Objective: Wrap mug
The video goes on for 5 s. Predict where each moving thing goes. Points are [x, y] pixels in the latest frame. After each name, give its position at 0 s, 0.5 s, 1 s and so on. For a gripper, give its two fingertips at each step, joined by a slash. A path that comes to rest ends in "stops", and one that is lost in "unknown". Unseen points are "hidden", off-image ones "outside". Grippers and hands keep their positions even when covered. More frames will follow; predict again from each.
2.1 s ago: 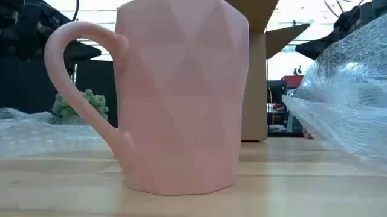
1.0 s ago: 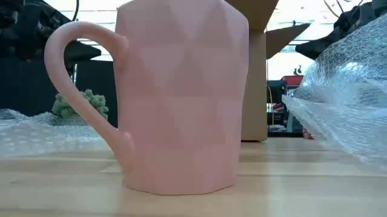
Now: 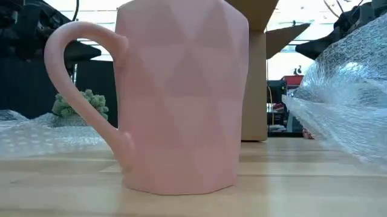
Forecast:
left gripper: [101, 54]/[100, 51] [101, 54]/[100, 51] [101, 54]/[100, 51] [101, 54]/[100, 51] [101, 54]/[100, 51] [100, 50]/[99, 47] [99, 44]/[98, 41] [98, 39]/[97, 36] [99, 33]/[98, 30] [100, 27]/[98, 24] [99, 24]/[98, 21]
right gripper: [296, 50]/[296, 46] [296, 50]/[296, 46] [296, 50]/[296, 46] [296, 50]/[296, 46] [303, 22]/[304, 18] [304, 23]/[304, 20] [304, 33]/[302, 31] [309, 43]/[305, 41] [334, 52]/[326, 47] [360, 60]/[347, 52] [372, 68]/[360, 61]

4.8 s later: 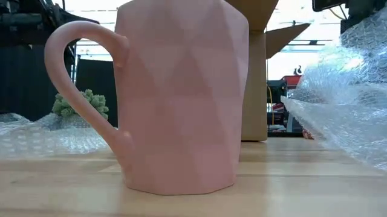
bubble wrap sheet: [349, 99] [350, 102] [339, 100] [312, 93] [309, 98] [323, 103] [323, 103] [323, 105] [334, 95] [322, 110] [319, 112]
left gripper: [99, 24]/[98, 21] [99, 24]/[98, 21] [98, 20]/[97, 17] [96, 15]/[94, 10] [95, 14]/[94, 9] [96, 14]/[94, 10] [96, 15]/[94, 11] [96, 16]/[94, 11] [97, 19]/[96, 14] [97, 19]/[96, 14] [99, 22]/[97, 17]
right gripper: [372, 69]/[358, 61] [371, 66]/[363, 61] [371, 63]/[366, 61] outside outside outside outside outside outside outside outside

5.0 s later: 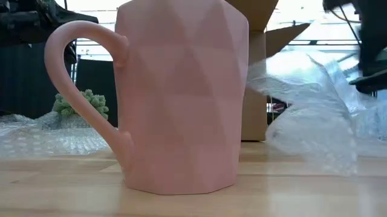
bubble wrap sheet: [319, 112] [335, 122] [327, 132] [295, 119] [305, 127] [305, 127] [305, 128] [305, 128] [291, 129] [287, 127] [295, 124]
right gripper: outside outside [340, 47]/[331, 37] [299, 64]/[287, 56] [324, 71]/[317, 60] [292, 78]/[280, 74] [288, 89]/[279, 86] [319, 124]/[314, 120] [280, 115]/[277, 112] [285, 102]/[278, 101] outside

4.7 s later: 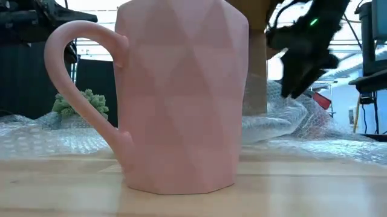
bubble wrap sheet: [287, 125] [301, 124] [314, 122] [310, 126] [306, 130] [302, 134] stops
orange mug: hidden hidden hidden hidden hidden hidden hidden hidden hidden [294, 40] [347, 85]
right gripper: [293, 98]/[284, 97] outside outside outside outside [299, 91]/[288, 90] [272, 96]/[261, 94] [244, 101]/[234, 98] [232, 105]/[226, 103] [298, 28]/[293, 26] [364, 64]/[359, 61]

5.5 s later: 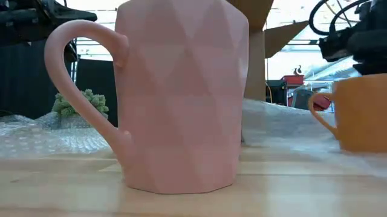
bubble wrap sheet: [304, 134] [302, 135] [302, 135] [302, 135] [302, 135] [303, 135] [306, 136] [324, 107] [324, 97] [326, 110] [328, 109]
right gripper: [380, 99]/[375, 96] [382, 93]/[369, 89] outside outside outside outside outside outside [327, 43]/[322, 42] [332, 78]/[327, 75] [336, 70]/[329, 68]

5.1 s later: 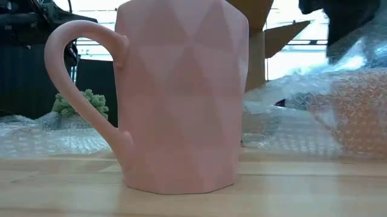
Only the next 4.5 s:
orange mug: [360, 113] [360, 113] [360, 113] [360, 114] [359, 114] [359, 114] [360, 113] [364, 108] stops
left gripper: [98, 23]/[97, 19] [95, 29]/[94, 26] [92, 36]/[91, 32] [92, 38]/[91, 34] [92, 38]/[91, 34] [95, 32]/[94, 29] [99, 25]/[98, 22] [99, 39]/[97, 36] [97, 41]/[96, 38] [96, 40]/[94, 37]
right gripper: [337, 66]/[329, 64] [356, 68]/[346, 65] [376, 69]/[364, 66] [379, 85]/[365, 81] [378, 105]/[363, 99] [374, 108]/[363, 104] [370, 108]/[363, 105] [379, 93]/[373, 90] [380, 86]/[374, 83] [380, 81]/[374, 78]

